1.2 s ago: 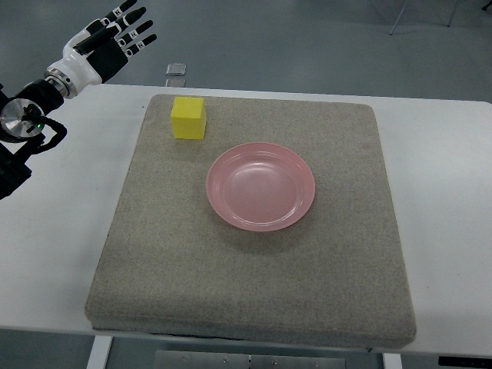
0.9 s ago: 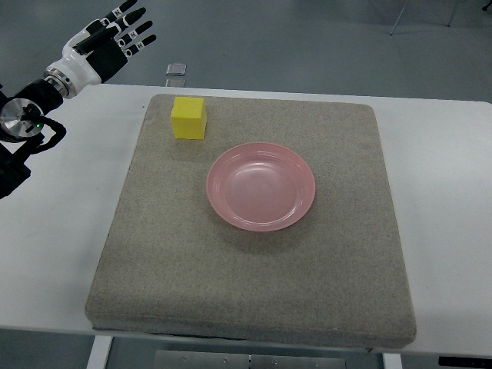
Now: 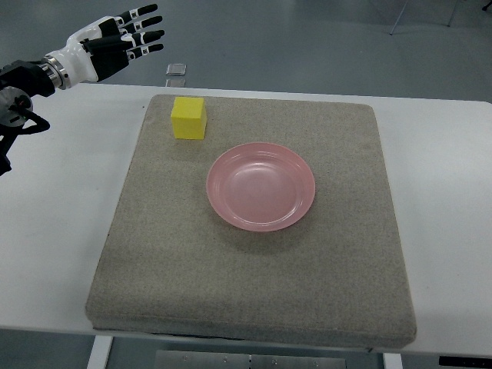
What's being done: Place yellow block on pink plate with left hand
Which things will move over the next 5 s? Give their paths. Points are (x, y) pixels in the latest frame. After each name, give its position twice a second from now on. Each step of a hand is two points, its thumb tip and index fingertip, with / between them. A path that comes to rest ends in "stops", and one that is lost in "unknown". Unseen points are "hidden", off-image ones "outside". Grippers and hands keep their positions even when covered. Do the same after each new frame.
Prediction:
yellow block: (189, 118) (189, 118) (189, 118) (189, 118) (192, 111) (196, 102) (210, 107) (252, 158) (257, 174) (260, 179) (260, 179)
black and white robot hand: (164, 32)/(157, 7) (173, 83)/(174, 37) (191, 124)/(204, 74) (186, 133)/(203, 86) (187, 126)/(203, 82) (191, 117)/(206, 78) (203, 121)/(219, 86) (243, 173)/(268, 137) (246, 187)/(275, 154) (238, 176)/(273, 132) (206, 104)/(216, 47)

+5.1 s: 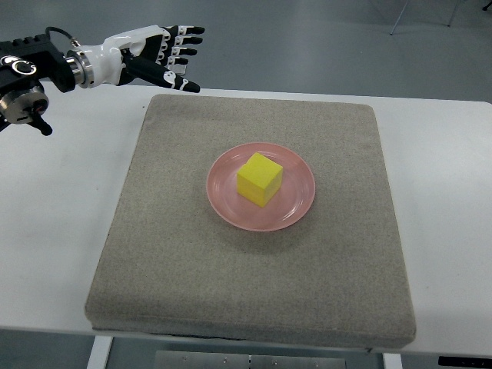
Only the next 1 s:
black and white robot hand: (199, 90)/(204, 30) (131, 37)/(118, 11) (95, 17)/(86, 0)

